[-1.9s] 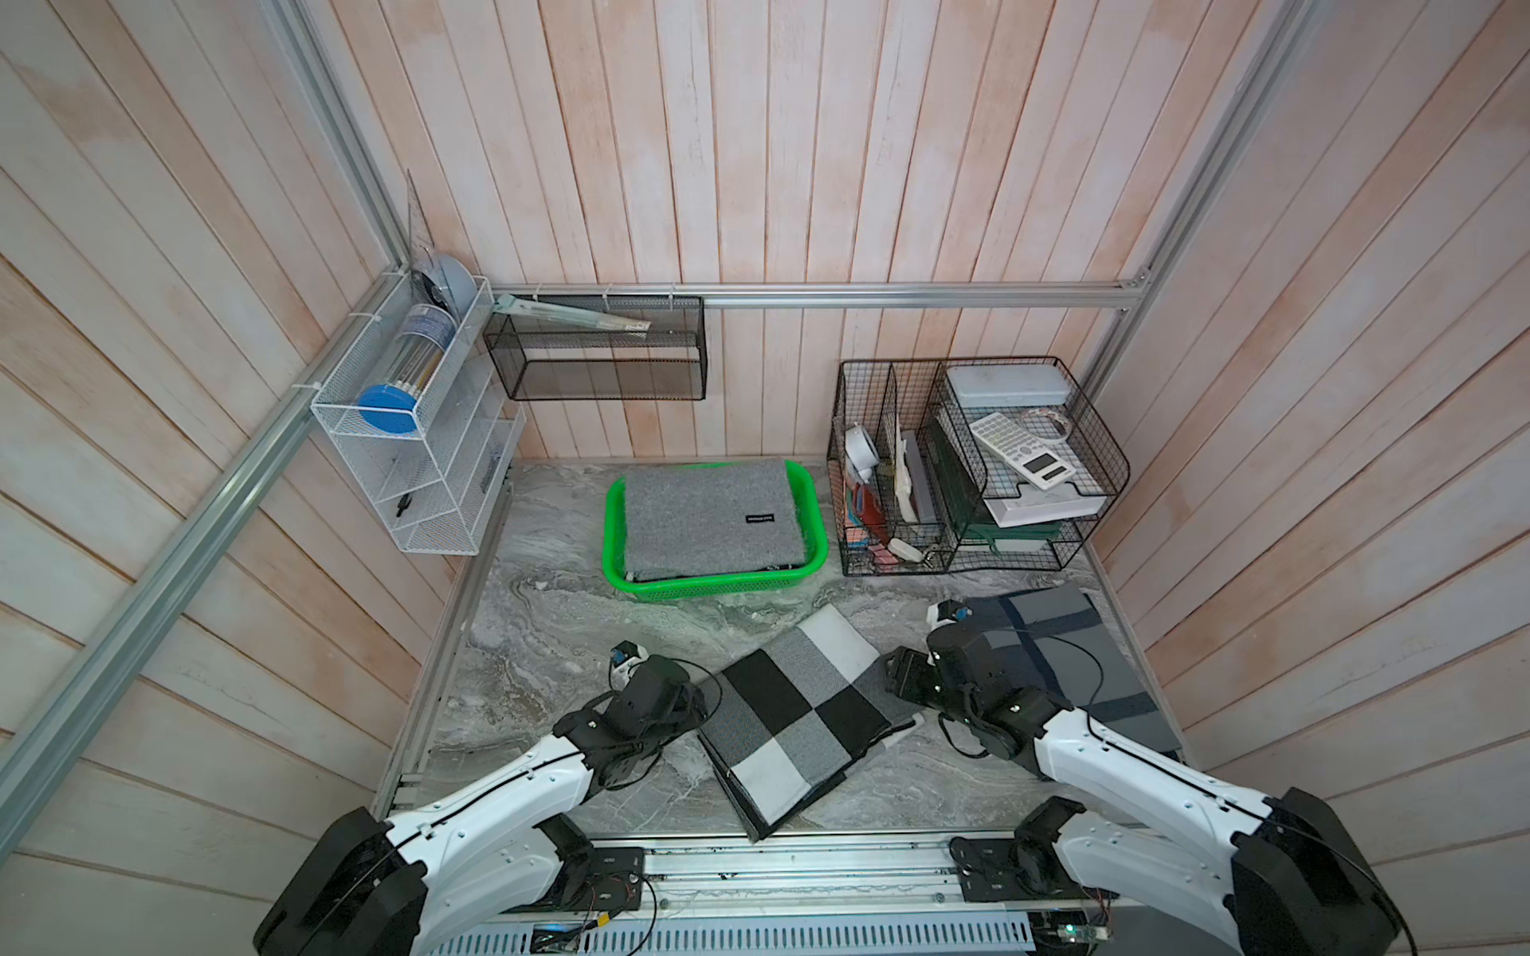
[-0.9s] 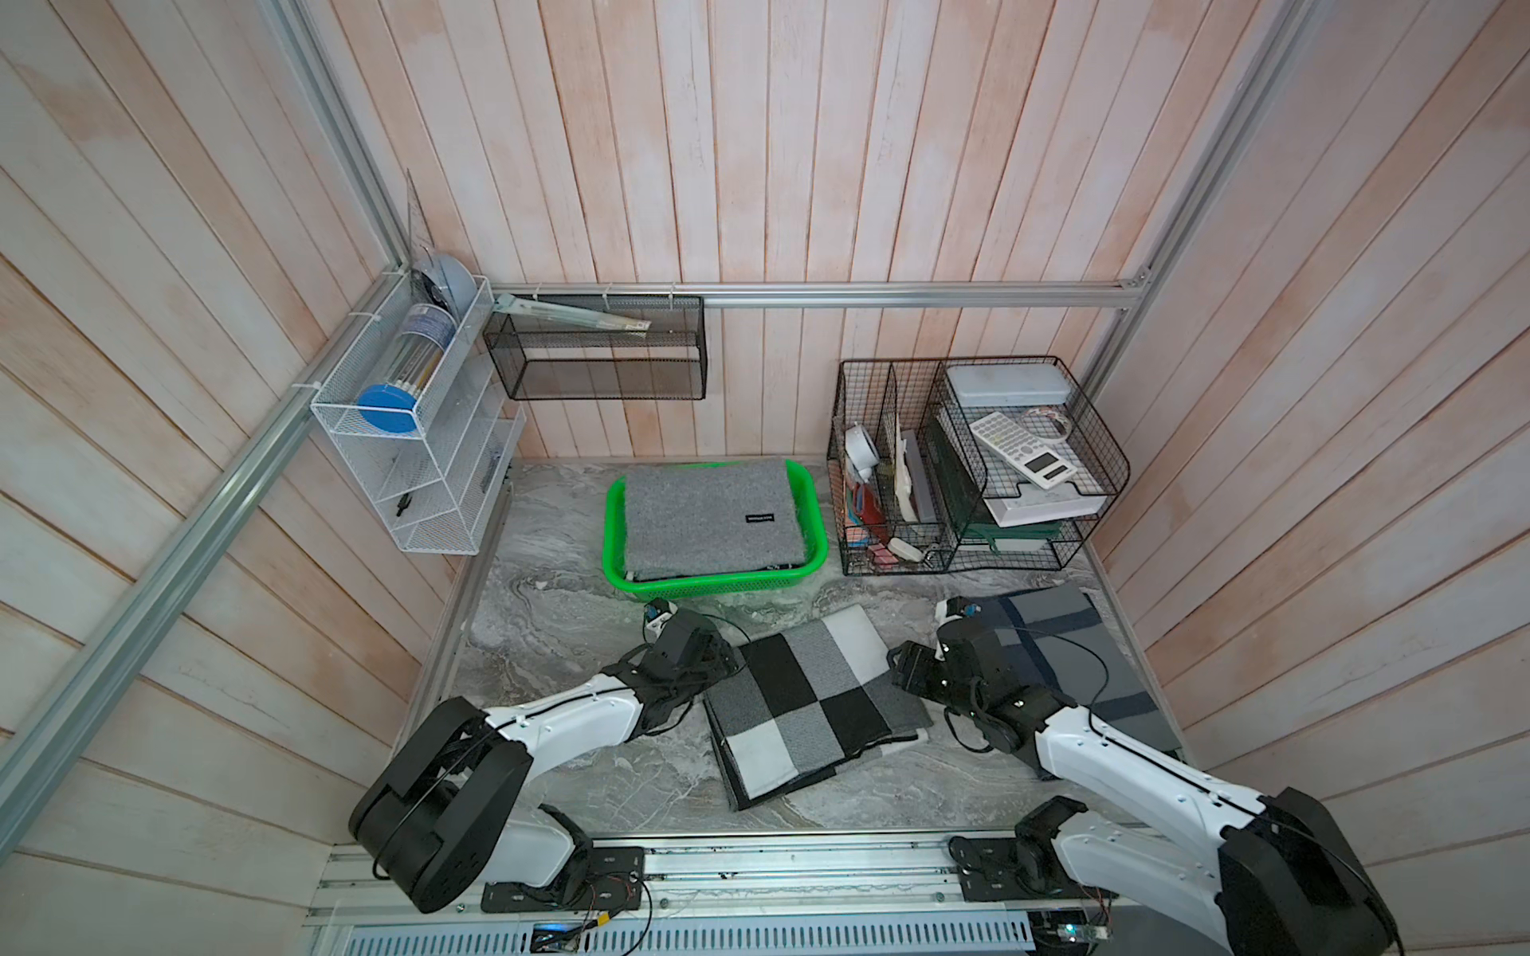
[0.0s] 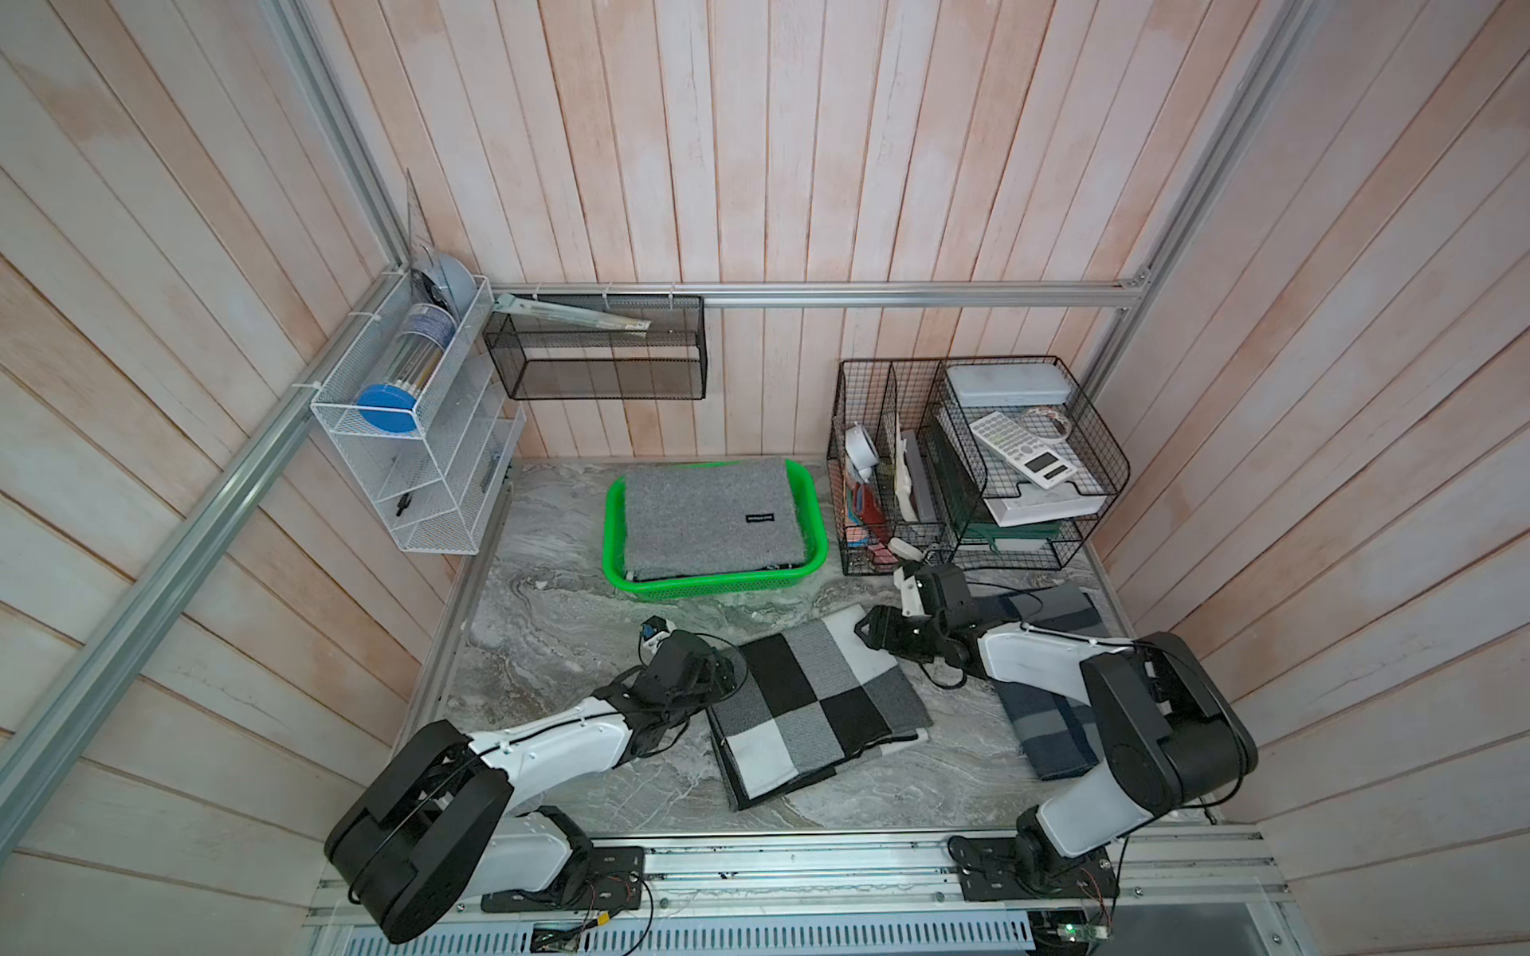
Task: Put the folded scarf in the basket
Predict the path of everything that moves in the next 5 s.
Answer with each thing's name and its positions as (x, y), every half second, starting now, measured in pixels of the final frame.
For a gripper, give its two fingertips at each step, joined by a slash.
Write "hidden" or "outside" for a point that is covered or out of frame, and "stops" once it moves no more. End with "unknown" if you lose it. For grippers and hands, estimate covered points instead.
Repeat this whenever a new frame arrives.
black, grey and white checkered scarf: (813, 703) (813, 703) (813, 705) (790, 665) (760, 575) (731, 515) (717, 507) (717, 505) (719, 498) (720, 510) (720, 514)
left gripper: (734, 662)/(734, 684) (736, 660)/(736, 681) (724, 669)/(724, 679) (704, 638)/(706, 647) (669, 558)/(676, 569) (638, 499)/(645, 510) (625, 480)/(630, 490) (626, 461)/(631, 471) (633, 449)/(637, 458) (626, 429)/(647, 458) (655, 458)/(677, 494)
right gripper: (856, 621)/(861, 643) (846, 624)/(853, 641) (861, 631)/(863, 641) (861, 611)/(865, 623) (843, 534)/(848, 546) (817, 468)/(822, 480) (801, 466)/(805, 478) (796, 462)/(801, 474) (794, 455)/(799, 469) (796, 443)/(804, 472) (838, 480)/(850, 515)

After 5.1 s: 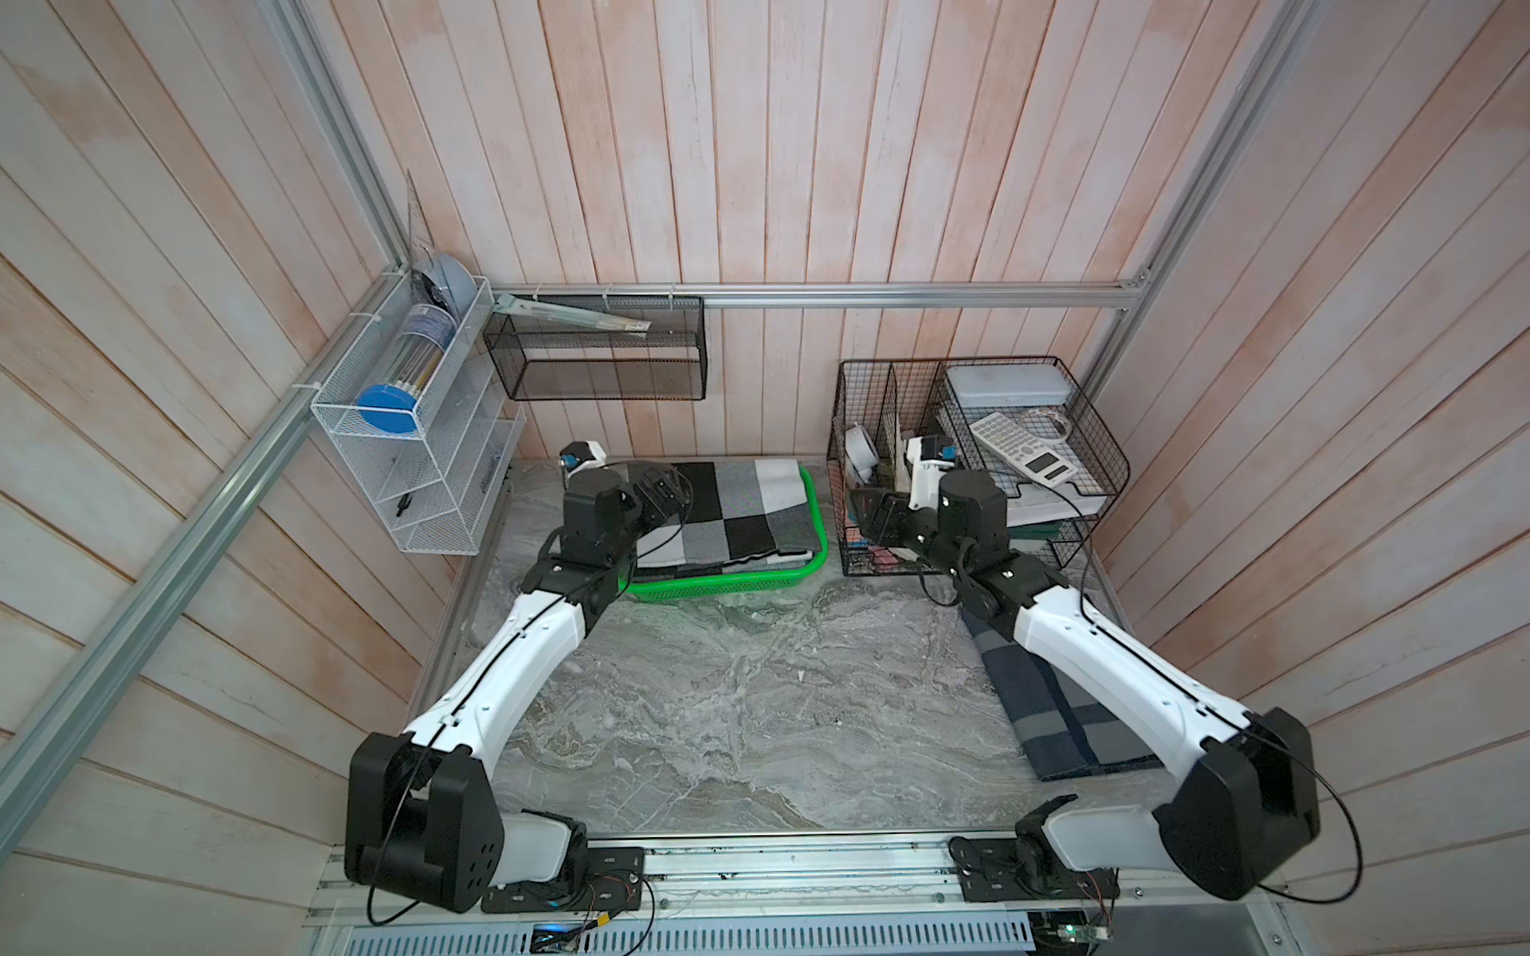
navy and grey plaid scarf: (1064, 681) (1064, 681) (1064, 681) (1063, 681) (1010, 674) (928, 667) (918, 667) (886, 669) (834, 676) stops
left gripper: (667, 471)/(686, 507) (739, 552)/(751, 586) (741, 562)/(751, 597) (741, 562)/(753, 597) (736, 563)/(749, 598) (727, 566)/(742, 600) (717, 570)/(733, 603) (690, 577)/(711, 611) (671, 600)/(692, 635) (721, 646)/(729, 680) (753, 688)/(751, 719)
right gripper: (853, 495)/(865, 531) (947, 624)/(940, 657) (1016, 652)/(1011, 685) (1008, 674)/(1009, 698) (961, 671)/(963, 690) (885, 654)/(887, 673) (890, 671)/(896, 690) (836, 684)/(844, 704) (779, 669)/(787, 693) (868, 638)/(867, 671) (894, 626)/(889, 657)

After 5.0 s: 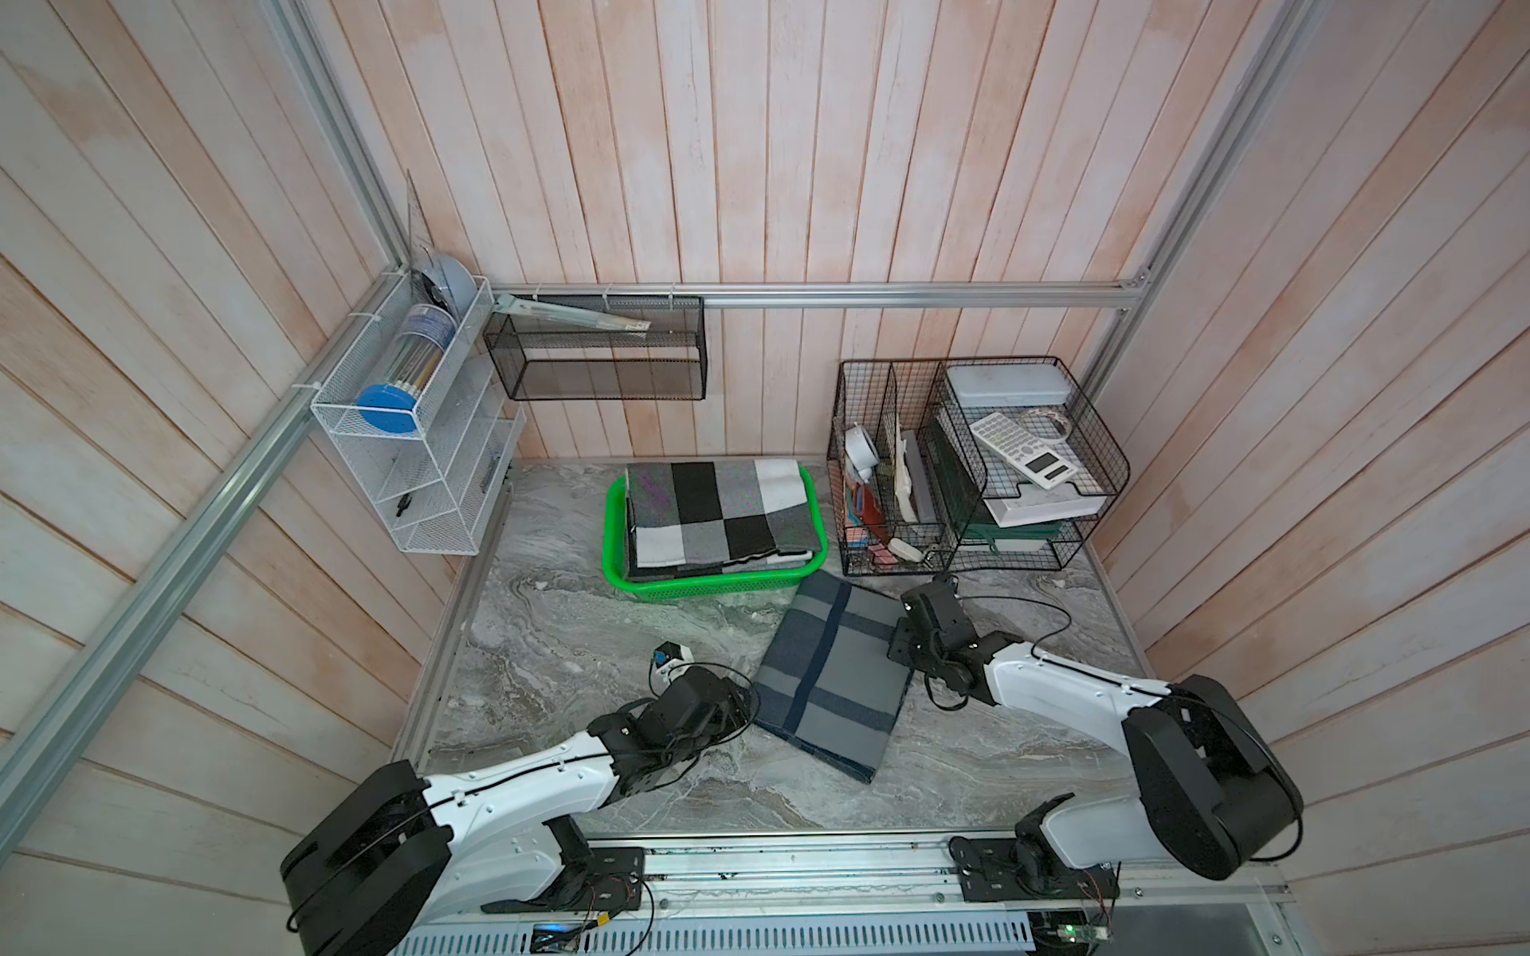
navy and grey plaid scarf: (834, 676) (834, 676) (818, 672) (776, 685) (770, 693) (786, 699) (803, 703) stops
left gripper: (753, 688)/(751, 719) (770, 693)/(763, 719) (739, 669)/(741, 686) (703, 652)/(705, 667) (684, 657)/(687, 675) (688, 660)/(691, 683) (703, 650)/(708, 682) (725, 651)/(728, 684) (730, 654)/(732, 684) (731, 660)/(733, 682) (729, 669)/(732, 679)
right gripper: (894, 626)/(889, 657) (880, 624)/(877, 648) (870, 645)/(870, 664) (832, 659)/(840, 681) (830, 657)/(832, 684) (847, 665)/(849, 692) (888, 651)/(888, 680) (889, 651)/(890, 682) (870, 648)/(873, 675) (867, 651)/(871, 672) (872, 661)/(875, 672)

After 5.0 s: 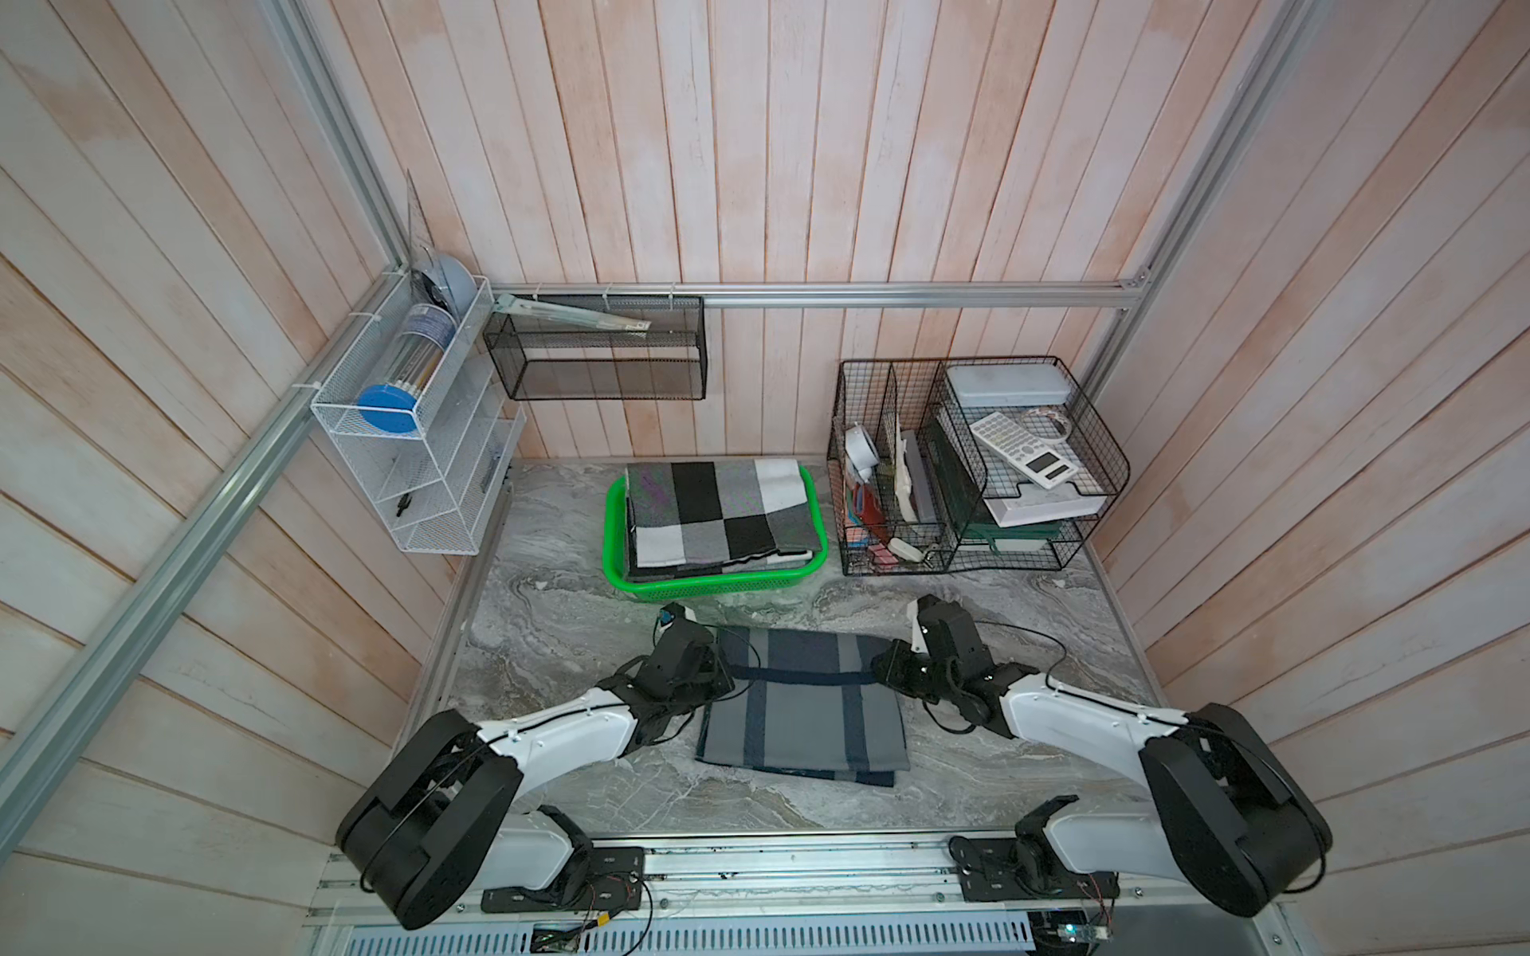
navy and grey plaid scarf: (803, 703) (791, 651) (779, 600) (760, 543) (733, 501) (722, 497) (727, 504) (739, 514) stops
left gripper: (729, 669)/(731, 679) (710, 632)/(714, 643) (690, 596)/(697, 607) (670, 554)/(677, 566) (647, 517)/(654, 529) (636, 510)/(643, 522) (626, 490)/(642, 511) (613, 464)/(642, 500) (595, 481)/(623, 526) (573, 528)/(607, 573) (559, 558)/(597, 597)
right gripper: (873, 662)/(875, 672) (868, 615)/(870, 626) (863, 568)/(866, 580) (845, 511)/(850, 523) (817, 463)/(822, 475) (804, 454)/(809, 467) (799, 445)/(808, 468) (801, 438)/(817, 474) (894, 494)/(903, 546) (970, 552)/(956, 605) (1000, 578)/(973, 623)

